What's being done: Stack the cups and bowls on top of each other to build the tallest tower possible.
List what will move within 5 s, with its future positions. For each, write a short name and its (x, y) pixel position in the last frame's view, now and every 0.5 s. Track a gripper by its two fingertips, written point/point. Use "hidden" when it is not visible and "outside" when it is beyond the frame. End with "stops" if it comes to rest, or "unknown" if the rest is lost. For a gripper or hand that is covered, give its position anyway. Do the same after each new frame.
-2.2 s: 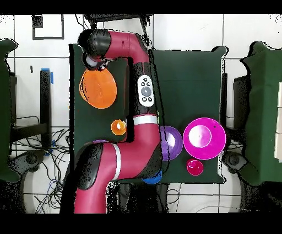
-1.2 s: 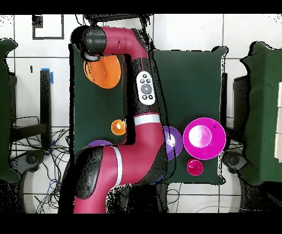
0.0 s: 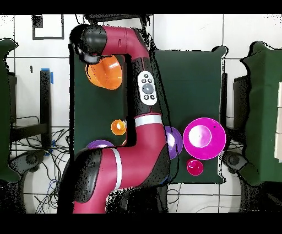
large orange bowl: (104, 71) (89, 95) (78, 109) (74, 117) (76, 115) (75, 115) (76, 118) (79, 119) (83, 118) (82, 117) (79, 116)
gripper: (92, 48)/(92, 48) (80, 73)/(80, 73) (67, 94)/(67, 94) (61, 103)/(61, 103) (64, 100)/(64, 100) (66, 98)/(66, 98) (66, 100)/(66, 100) (74, 100)/(74, 100) (80, 99)/(80, 99) (84, 97)/(84, 97) (80, 97)/(80, 97)

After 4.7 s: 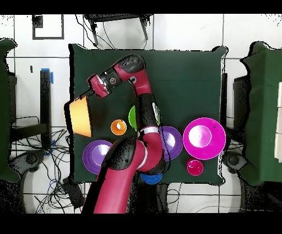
large orange bowl: (81, 117) (77, 116) (81, 112) (87, 111) (93, 113) (94, 115) (99, 120) (100, 121) (93, 112) (90, 110) (91, 109)
gripper: (82, 98)/(82, 98) (79, 97)/(79, 97) (84, 93)/(84, 93) (93, 92)/(93, 92) (97, 95)/(97, 95) (98, 97)/(98, 97) (102, 102)/(102, 102) (102, 103)/(102, 103) (98, 97)/(98, 97) (96, 93)/(96, 93) (92, 94)/(92, 94)

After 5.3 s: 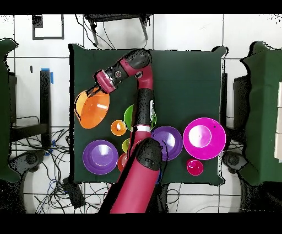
large orange bowl: (92, 108) (93, 109) (91, 107) (88, 105) (84, 103) (84, 102) (85, 101) (86, 100) (87, 102) (88, 105) (92, 107)
gripper: (88, 94)/(88, 94) (87, 94)/(87, 94) (86, 94)/(86, 94) (84, 92)/(84, 92) (80, 89)/(80, 89) (81, 89)/(81, 89) (83, 89)/(83, 89) (88, 90)/(88, 90) (90, 94)/(90, 94) (94, 99)/(94, 99) (102, 104)/(102, 104)

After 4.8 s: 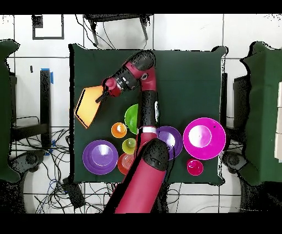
large orange bowl: (89, 106) (96, 109) (97, 109) (96, 105) (96, 104) (100, 96) (101, 93) (100, 93) (100, 93) (101, 96) (102, 99)
small orange cup: (119, 130) (119, 130) (117, 131) (117, 131) (115, 132) (105, 128) (103, 125) (103, 123) (103, 122) (103, 122) (103, 125)
green bowl: (140, 119) (141, 118) (137, 118) (136, 118) (134, 119) stops
gripper: (97, 102)/(97, 102) (107, 105)/(107, 105) (105, 105)/(108, 107) (100, 97)/(104, 99) (100, 93)/(103, 95) (106, 77)/(110, 78) (103, 75)/(109, 75) (101, 72)/(108, 71) (99, 66)/(107, 66) (100, 72)/(107, 71) (98, 78)/(106, 77)

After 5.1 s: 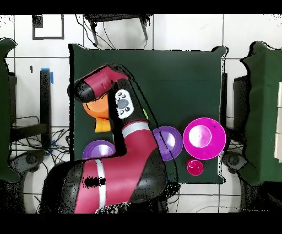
large orange bowl: (102, 100) (102, 98) (102, 98) (102, 98) (102, 98) (107, 96) (111, 94) (123, 90) (141, 82) (146, 79) (146, 79)
gripper: (97, 79)/(105, 78) (85, 75)/(92, 75) (70, 80)/(78, 80) (62, 97)/(70, 98) (64, 106)/(72, 107) (78, 102)/(86, 103) (82, 99)/(90, 100) (94, 93)/(102, 95) (116, 86)/(123, 89) (118, 84)/(126, 87) (117, 86)/(124, 89)

